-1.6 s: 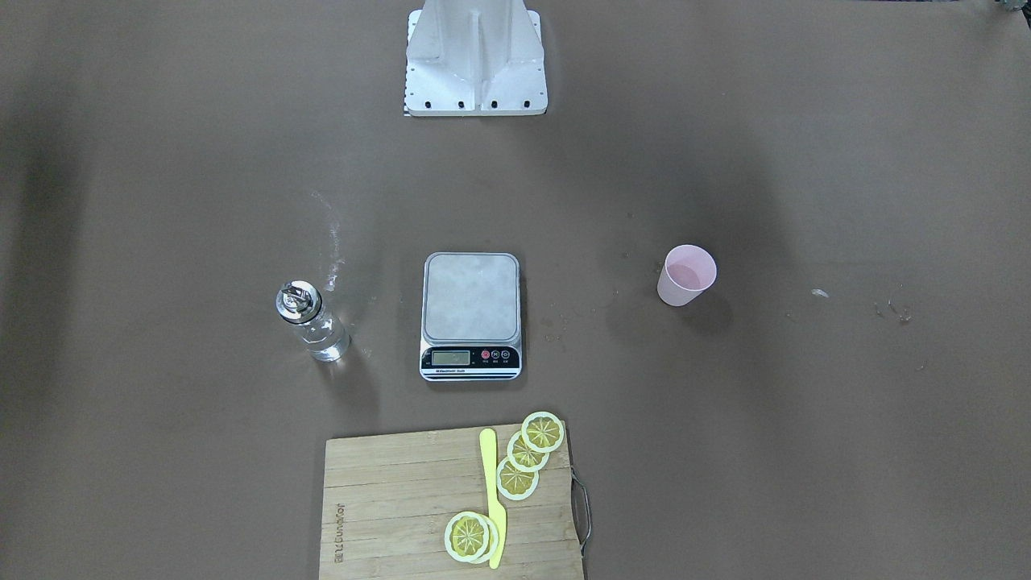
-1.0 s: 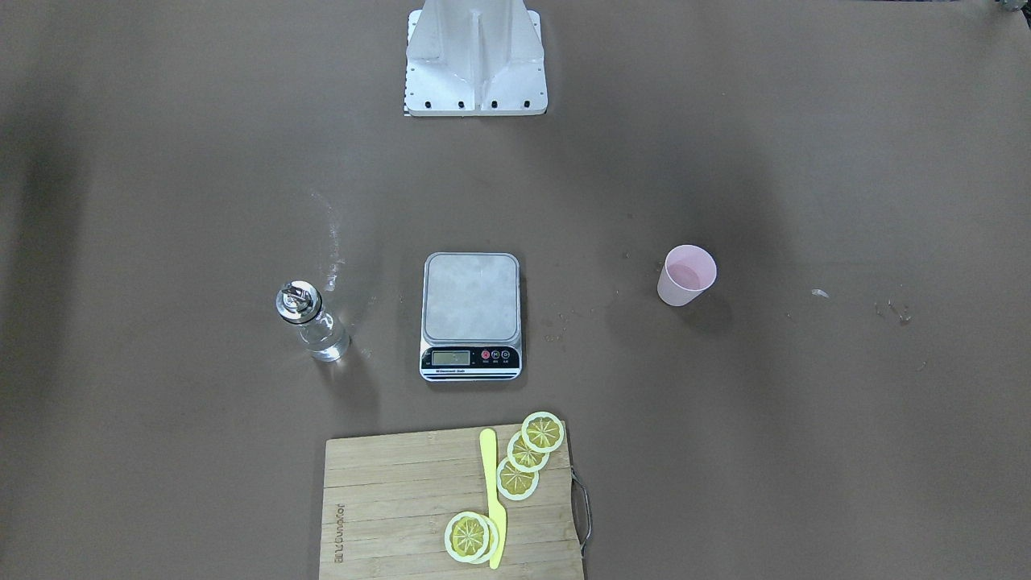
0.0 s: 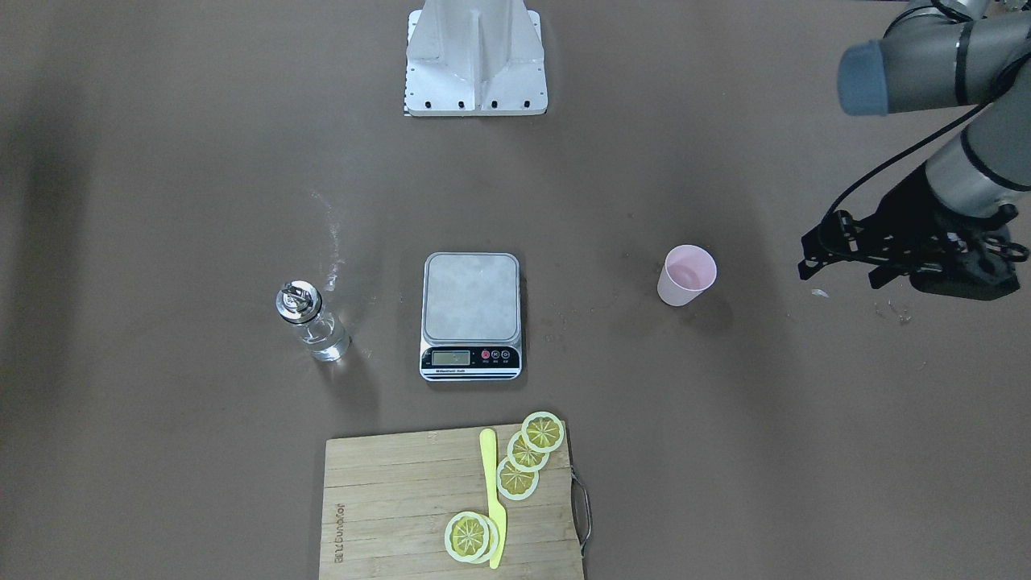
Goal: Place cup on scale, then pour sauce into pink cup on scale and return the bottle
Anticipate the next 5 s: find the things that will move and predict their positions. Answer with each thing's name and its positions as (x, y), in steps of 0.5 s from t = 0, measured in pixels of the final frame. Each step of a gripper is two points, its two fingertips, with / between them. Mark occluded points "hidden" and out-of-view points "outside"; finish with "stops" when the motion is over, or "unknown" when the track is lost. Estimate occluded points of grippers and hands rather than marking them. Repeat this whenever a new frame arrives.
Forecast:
pink plastic cup: (686, 275) (686, 275) (686, 275) (686, 276) (683, 278) (680, 280) (664, 281) (610, 275) (540, 263) (479, 255) (474, 267)
robot's left gripper: (869, 282)/(804, 273) (792, 280)/(730, 271) (766, 282)/(707, 271) (749, 284)/(693, 273) (741, 298)/(691, 288) (718, 295)/(698, 290) (693, 286)/(691, 286) (639, 282)/(637, 282) (553, 264)/(552, 263) (504, 258)/(502, 258) (492, 263)/(490, 263)

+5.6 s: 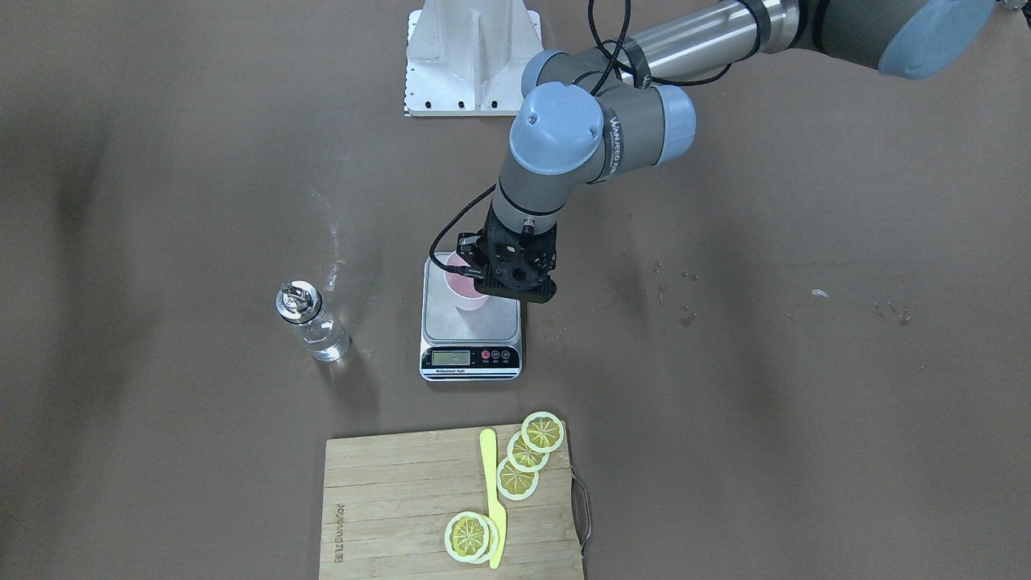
robot's left gripper: (496, 281)/(494, 281) (494, 289)/(492, 289) (510, 290)/(474, 284) (540, 297)/(477, 287) (647, 304)/(584, 290) (762, 306)/(698, 289) (831, 292)/(766, 275) (845, 289)/(779, 272) (864, 278)/(798, 262) (937, 265)/(870, 250) (979, 248)/(915, 235)
robot's right gripper: outside outside (9, 196)/outside (64, 196)/outside (137, 206)/(76, 251) (206, 219)/(149, 262) (245, 232)/(187, 270) (290, 242)/(232, 276) (317, 247)/(257, 279) (323, 260)/(263, 290) (324, 266)/(263, 295)

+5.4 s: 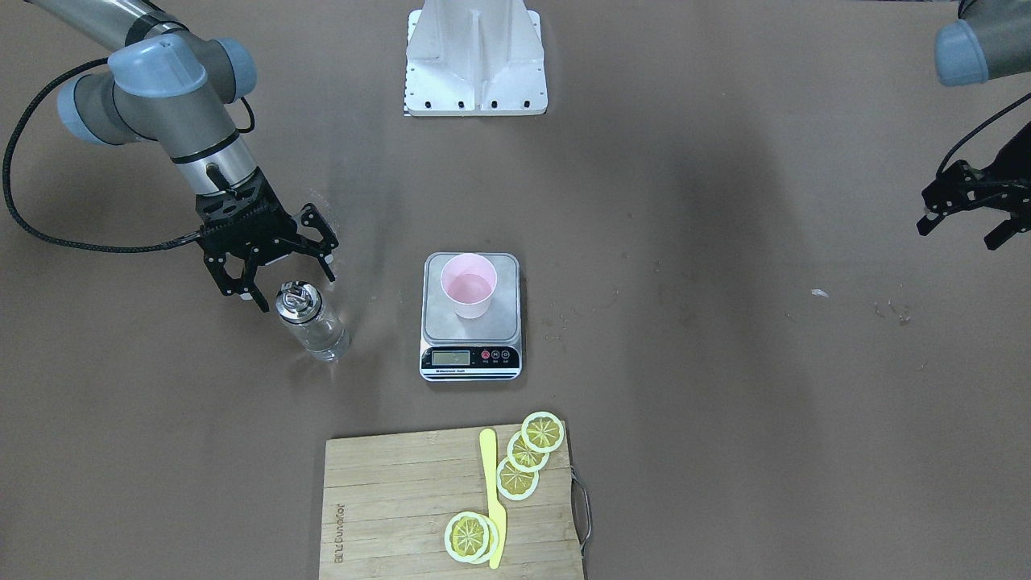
robot's right gripper: (330, 280)/(270, 308) (325, 291)/(264, 317) (333, 289)/(272, 315) (345, 287)/(284, 313) (345, 289)/(284, 315) (340, 295)/(278, 320) (338, 312)/(278, 337) (343, 316)/(283, 342) (348, 317)/(287, 343) (342, 325)/(296, 345) (339, 328)/(297, 346)

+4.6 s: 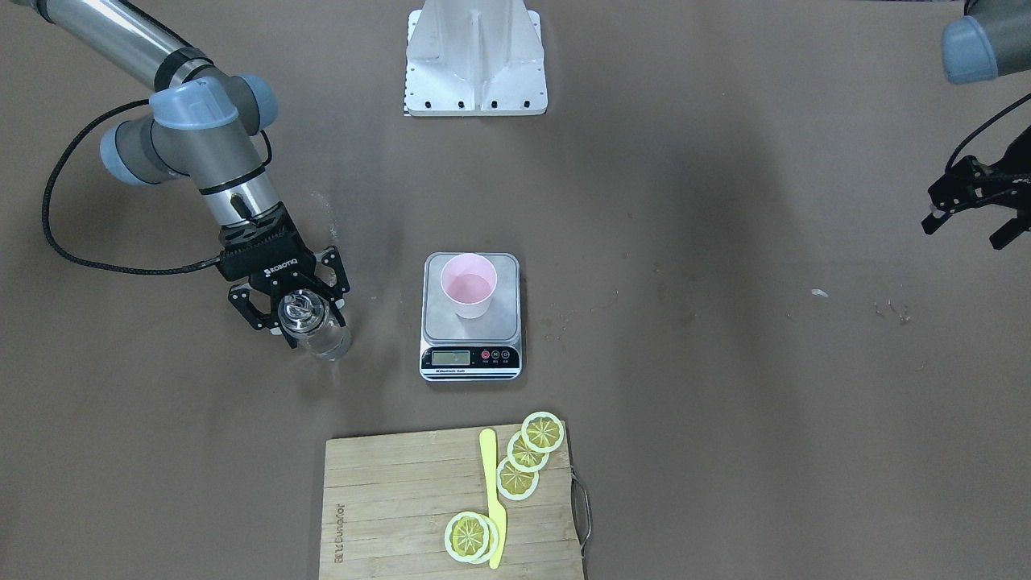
clear glass bottle with metal spout: (316, 325) (314, 325) (307, 321) (298, 311) (284, 278) (290, 257) (304, 240) (318, 234) (330, 244) (343, 253) (333, 257)
robot's left gripper: (991, 245)/(928, 230) (991, 246)/(928, 231) (991, 245)/(927, 231) (991, 245)/(927, 231) (991, 245)/(927, 231) (996, 244)/(933, 230) outside/(987, 228) outside/(1028, 219) outside outside outside
robot's right gripper: (341, 326)/(298, 345) (339, 328)/(297, 346) (331, 333)/(287, 350) (327, 315)/(279, 331) (308, 284)/(256, 295) (317, 261)/(267, 269) (330, 246)/(285, 252) (337, 237)/(295, 242) (354, 244)/(315, 248) (367, 260)/(332, 264) (347, 264)/(316, 268)

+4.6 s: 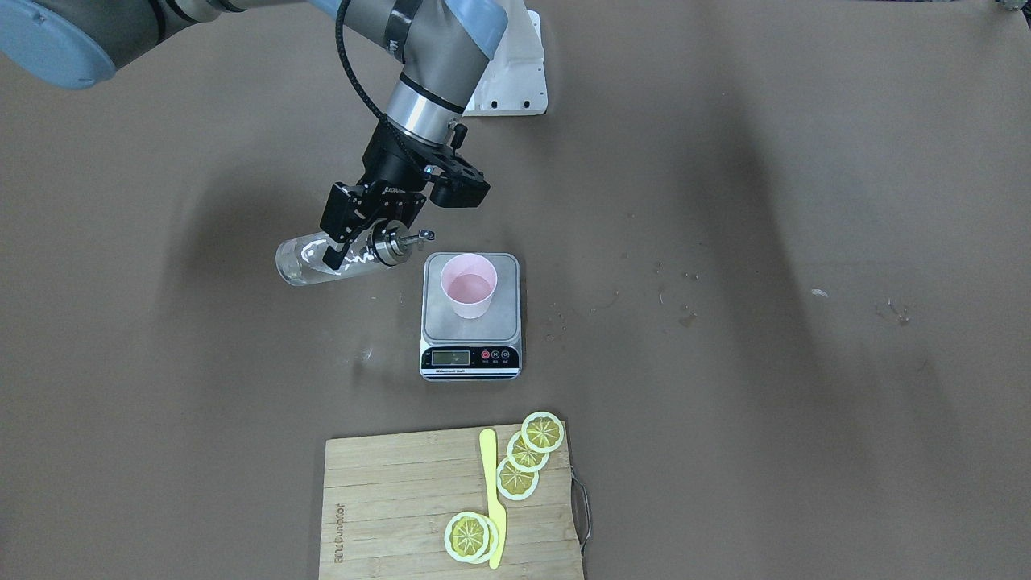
clear glass bottle with metal spout: (345, 255) (331, 257) (332, 258) (336, 258) (340, 258) (337, 267) (334, 274) (331, 275) (331, 277) (333, 291) (334, 310)
robot's right gripper: (365, 261)/(331, 266) (346, 265)/(315, 269) (353, 265)/(327, 269) (355, 265)/(332, 269) (353, 269)/(332, 271) (350, 278)/(334, 279) (344, 284)/(332, 286) (339, 286)/(329, 288) (341, 288)/(332, 289) (343, 289)/(334, 289) (360, 308)/(341, 308)

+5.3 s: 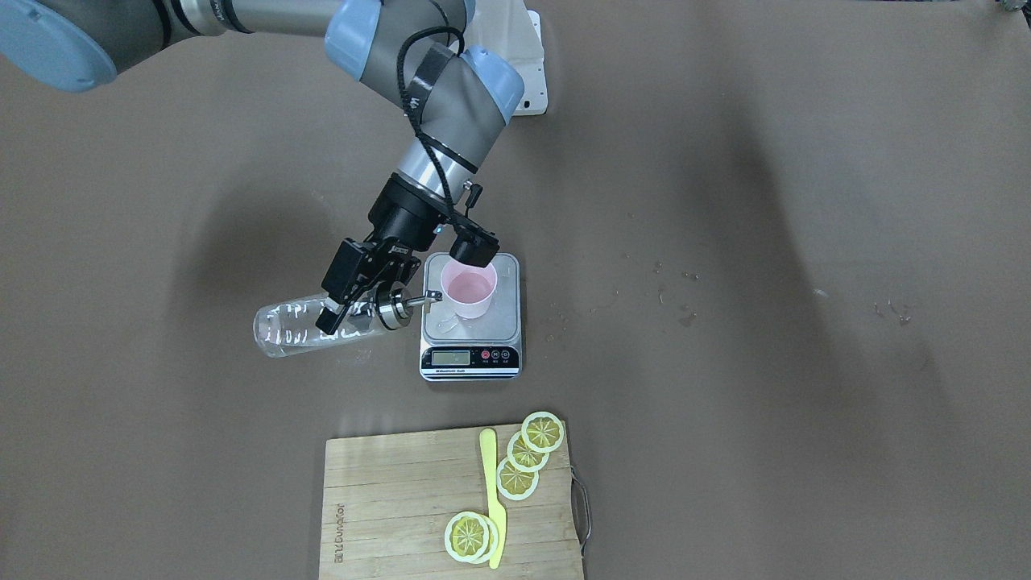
clear glass bottle with metal spout: (335, 321) (304, 312) (273, 303) (243, 296) (214, 308) (186, 319) (171, 320) (165, 323) (166, 331) stops
robot's right gripper: (353, 328)/(325, 330) (340, 348)/(297, 358) (318, 308)/(266, 321) (275, 304)/(216, 317) (241, 309)/(185, 324) (217, 324)/(163, 337) (202, 326)/(150, 339) (192, 329)/(142, 343) (192, 338)/(143, 352) stops

